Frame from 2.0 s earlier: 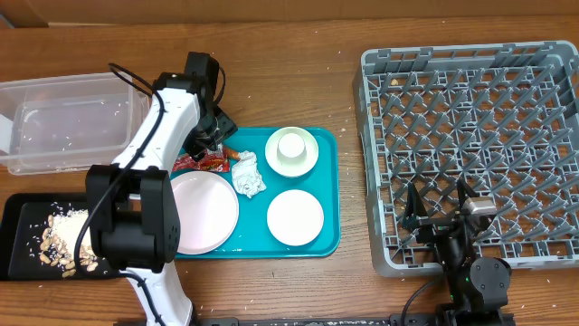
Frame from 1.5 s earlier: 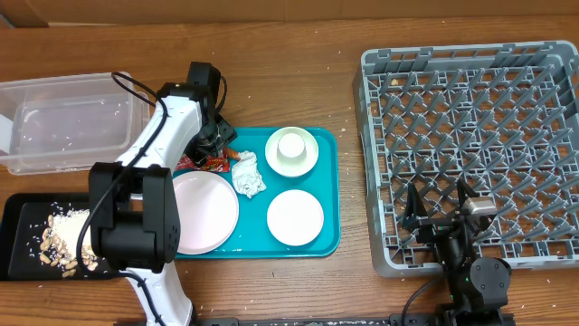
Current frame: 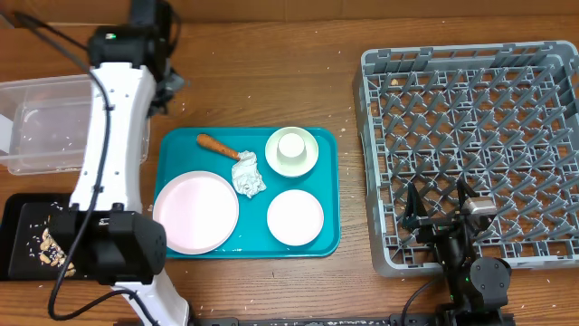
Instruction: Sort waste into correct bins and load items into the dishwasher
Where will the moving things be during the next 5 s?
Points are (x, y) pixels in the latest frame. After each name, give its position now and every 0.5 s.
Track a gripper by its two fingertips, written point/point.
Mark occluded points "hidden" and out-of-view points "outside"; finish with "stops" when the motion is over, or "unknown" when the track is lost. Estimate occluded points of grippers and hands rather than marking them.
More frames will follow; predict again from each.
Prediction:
crumpled white napkin: (248, 175) (248, 175) (248, 175) (248, 175) (248, 175) (248, 175) (247, 177) (245, 164) (222, 136) (127, 106) (101, 137)
robot's left gripper: (146, 102)/(146, 102) (65, 105)/(68, 100) (63, 130)/(89, 100) (157, 126)/(187, 103) (204, 162)/(246, 154) (215, 174)/(248, 169) (230, 179)/(259, 178) (242, 177)/(243, 177) (224, 129)/(224, 128) (102, 102)/(109, 94) (71, 133)/(100, 99)

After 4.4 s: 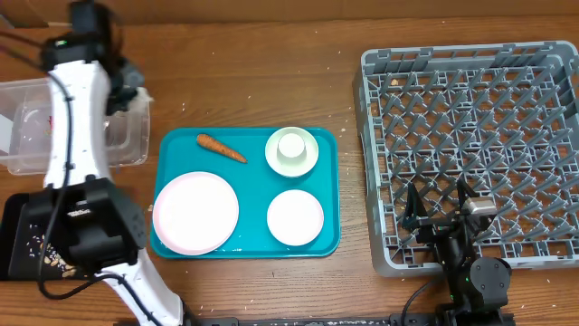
crumpled white napkin: (134, 98) (100, 139) (108, 129) stops
orange carrot: (221, 148) (221, 148) (221, 148) (221, 148) (221, 148) (219, 150) (217, 147) (186, 154) (137, 170) (88, 185) (72, 212)
robot's left gripper: (125, 99)/(128, 97) (65, 132)/(93, 95) (124, 122)/(156, 96) (187, 139)/(213, 121) (201, 155)/(217, 140) (209, 155)/(221, 142) (213, 154)/(217, 150) (202, 122)/(206, 118) (122, 137)/(126, 132) (53, 177)/(56, 171) (62, 223)/(63, 217)

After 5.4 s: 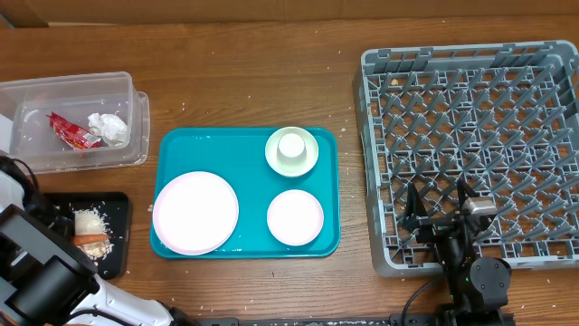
robot's left gripper: (72, 247)/(73, 241) (70, 246)/(73, 235) (53, 244)/(66, 203) (51, 212)/(66, 168) (111, 141)/(146, 112) (234, 116)/(275, 115) (270, 130)/(309, 136) (273, 130)/(313, 143) (269, 127)/(311, 138) (166, 96)/(212, 82) (120, 114)/(165, 93)

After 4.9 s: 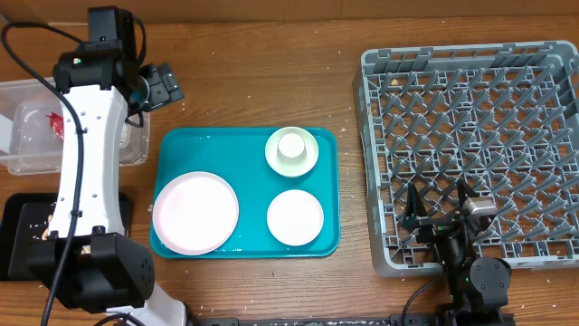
robot's right gripper: (408, 185)/(454, 181) (408, 185)/(454, 181) (408, 185)/(454, 181) (400, 188)/(445, 171) (386, 214)/(427, 178) (413, 185)/(454, 153) (321, 125)/(350, 107) (278, 138)/(313, 120) (270, 147)/(307, 131) (269, 144)/(308, 131) (271, 148)/(308, 138)

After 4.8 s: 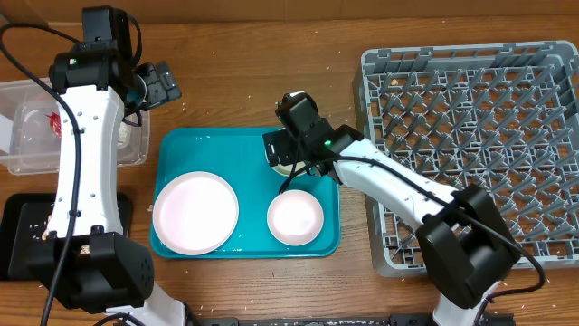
white cup: hidden hidden hidden hidden hidden hidden hidden (473, 98) (470, 106) (464, 121) (459, 135)
robot's right gripper: (270, 146)/(307, 135) (272, 148)/(307, 139) (274, 147)/(305, 139) (276, 146)/(308, 138) (274, 149)/(308, 141) (279, 148)/(305, 142) (288, 128)/(315, 124) (446, 74)/(475, 86) (463, 95)/(490, 107) (463, 106)/(493, 119) (454, 114)/(498, 132)

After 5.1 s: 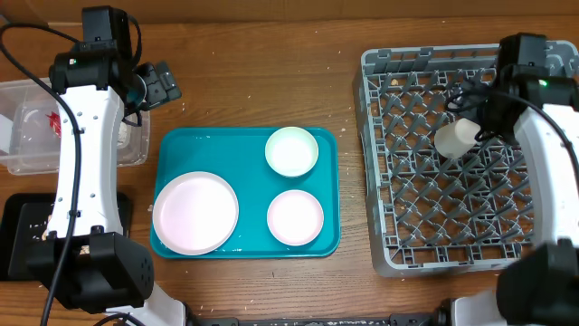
white bowl: (291, 151) (291, 151) (291, 151) (291, 151) (291, 151) (291, 151) (370, 134) (449, 117) (500, 114) (503, 129) (499, 138)
robot's right gripper: (446, 108)/(490, 127) (324, 105)/(365, 104) (258, 153)/(285, 143) (264, 160)/(289, 151) (265, 167)/(284, 159) (272, 164)/(277, 162) (267, 152)/(267, 152) (412, 89)/(412, 89) (505, 95)/(505, 95) (505, 126)/(505, 126) (510, 128)/(510, 128)

